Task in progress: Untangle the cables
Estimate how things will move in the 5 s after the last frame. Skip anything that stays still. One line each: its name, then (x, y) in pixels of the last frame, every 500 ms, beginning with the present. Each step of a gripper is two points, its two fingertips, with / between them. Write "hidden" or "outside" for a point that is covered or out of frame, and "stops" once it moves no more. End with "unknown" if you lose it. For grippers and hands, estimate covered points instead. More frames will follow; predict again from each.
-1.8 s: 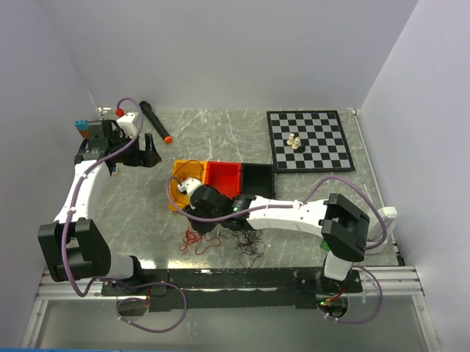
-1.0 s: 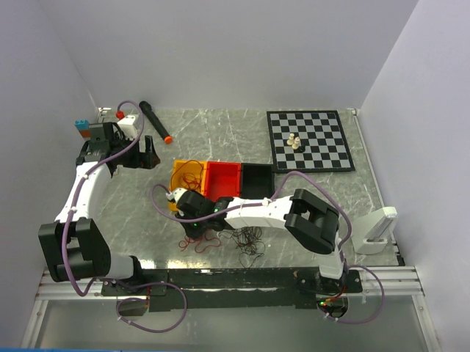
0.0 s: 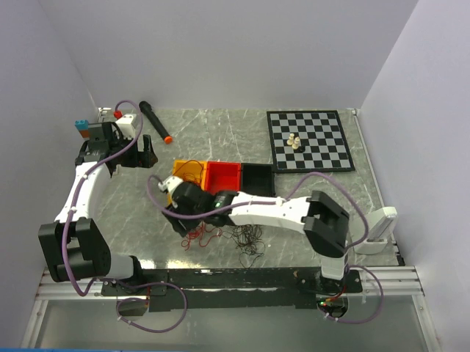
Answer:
red cable: (201, 235) (201, 237) (195, 223) (186, 194) (184, 185) (190, 185) (190, 184) (189, 185) (189, 185) hidden hidden
robot's left gripper: (135, 157)/(156, 159) (134, 157)/(156, 159) (133, 157)/(155, 159) (133, 160)/(155, 161) (129, 160)/(151, 160) (128, 160)/(150, 160) (128, 160)/(150, 160) (134, 159)/(156, 161) (194, 174)/(209, 191) (221, 215)/(226, 237) (223, 222)/(226, 233)
robot's right gripper: (176, 228)/(187, 216) (183, 238)/(193, 227) (187, 228)/(187, 228) (179, 177)/(179, 177) (168, 170)/(168, 170) (185, 176)/(185, 176) (179, 176)/(184, 174) (187, 177)/(199, 171) (246, 221)/(259, 217) (255, 233)/(268, 231) (249, 232)/(261, 231)

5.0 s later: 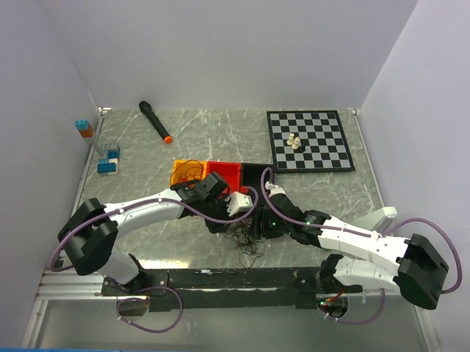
thin black cable: (247, 238) (239, 232) (224, 201) (175, 151) (97, 94) (92, 83) (151, 112) (208, 140) (220, 156) (237, 158) (254, 149)
thin black cable: (250, 244) (246, 245) (242, 239) (239, 239) (234, 242) (232, 242) (233, 240) stops
dark brown cable tangle: (246, 236) (241, 235) (229, 216) (223, 215) (216, 228) (213, 235) stops
robot's left gripper: (224, 222)/(226, 231) (224, 216)/(224, 216) (209, 163)/(209, 163) (165, 105)/(165, 105) outside (119, 64)/(120, 65) (164, 90)/(164, 90) (192, 108)/(192, 108) (228, 127)/(228, 128) (243, 132)/(243, 133) (256, 119)/(257, 119)
robot's right gripper: (249, 232)/(261, 231) (250, 241)/(258, 241) (250, 241)/(250, 241) (252, 242)/(252, 242) (253, 243)/(253, 243) (262, 242)/(262, 242) (250, 213)/(259, 212) (259, 201)/(270, 200) (273, 196)/(283, 196) (278, 197)/(289, 197) (279, 197)/(289, 197)

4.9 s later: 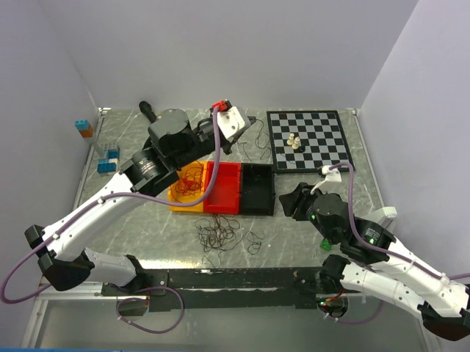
thin black cable: (256, 148) (237, 158) (225, 179) (224, 188) (224, 193) stops
robot's left gripper: (256, 119)/(256, 119) (243, 125)/(243, 125) (223, 134)/(223, 134) (218, 137)/(218, 137) (230, 166)/(230, 166) (226, 160)/(235, 172) (223, 160)/(235, 172) (160, 94)/(184, 101) (140, 122)/(163, 125) (134, 126)/(159, 129) (135, 127)/(159, 130)
robot's right gripper: (279, 197)/(290, 197) (278, 200)/(288, 200) (276, 202)/(286, 202) (275, 203)/(284, 203) (275, 205)/(284, 206) (271, 205)/(281, 206) (265, 207)/(275, 207) (232, 189)/(249, 185) (188, 165)/(203, 159) (199, 163)/(199, 163) (225, 181)/(225, 181)

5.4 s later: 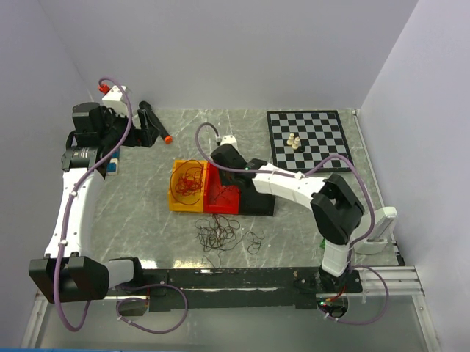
thin black cable: (235, 238) (235, 238) (235, 238) (235, 238) (238, 235) (248, 229) (256, 234) (229, 221) (220, 214) (222, 207) (229, 209)
dark brown cable tangle: (216, 235) (216, 235) (216, 235) (216, 235) (219, 235) (235, 233) (259, 247) (232, 236) (223, 234) (223, 233) (231, 234)
robot's left gripper: (135, 128)/(159, 131) (144, 137)/(166, 145) (163, 149)/(181, 163) (181, 162)/(195, 179) (195, 175)/(206, 195) (226, 195)/(231, 217) (234, 191)/(239, 212) (224, 181)/(228, 197) (223, 194)/(224, 201) (211, 188)/(213, 196) (194, 175)/(196, 199)
robot's right gripper: (225, 177)/(225, 177) (212, 174)/(225, 171) (240, 202)/(260, 198) (247, 243)/(265, 236) (254, 237)/(254, 237) (260, 220)/(260, 220) (252, 211)/(252, 211) (228, 189)/(228, 189) (208, 181)/(208, 181) (219, 177)/(219, 177) (227, 179)/(227, 179)

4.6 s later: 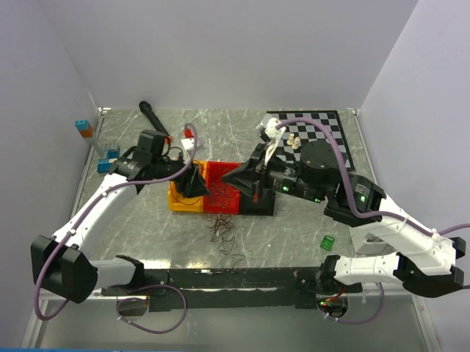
thin black cable: (222, 206) (230, 209) (221, 211) (209, 215) (226, 182) (281, 180) (242, 172) (220, 186) stops
dark brown cable tangle: (223, 233) (232, 235) (226, 238) (215, 238) (215, 236) (205, 235) stops
robot's left gripper: (205, 182)/(210, 193) (195, 179)/(195, 204) (205, 182)/(199, 208) (206, 199)/(205, 203) (199, 208)/(199, 208) (190, 216)/(190, 216) (191, 209)/(191, 209) stops
robot's right gripper: (222, 177)/(222, 177) (227, 180)/(227, 180) (216, 187)/(216, 187) (207, 186)/(207, 186) (240, 159)/(240, 159) (281, 137)/(281, 137) (248, 140)/(248, 140) (224, 156)/(224, 156) (230, 154)/(230, 154) (239, 148)/(239, 148) (225, 160)/(225, 160)

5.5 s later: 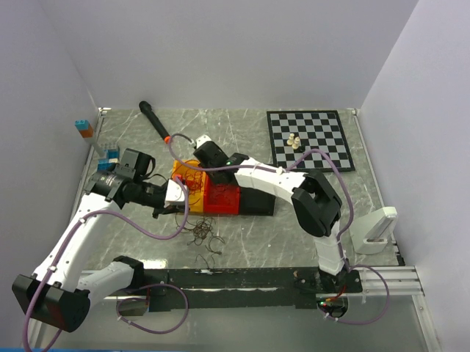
dark brown cable tangle: (202, 233) (202, 233) (203, 232) (205, 229) (202, 234) (206, 234) (206, 234) (206, 234) (213, 236) (218, 234) (220, 239)
robot's left gripper: (189, 211)/(189, 211) (189, 208)/(189, 208) (193, 184)/(193, 185) (194, 180)/(194, 180) (195, 183)/(196, 185) (192, 199)/(193, 204) (191, 202)/(193, 211) (192, 200)/(194, 211) (199, 204)/(201, 221) (203, 209)/(203, 227) (204, 211)/(203, 229)
robot's right gripper: (218, 175)/(220, 173) (213, 170)/(227, 165) (220, 189)/(235, 181) (207, 205)/(218, 190) (200, 188)/(200, 188) (220, 201)/(230, 193) (237, 234)/(248, 230) (234, 235)/(235, 235) (226, 211)/(226, 211) (224, 201)/(224, 201) (219, 176)/(219, 176)

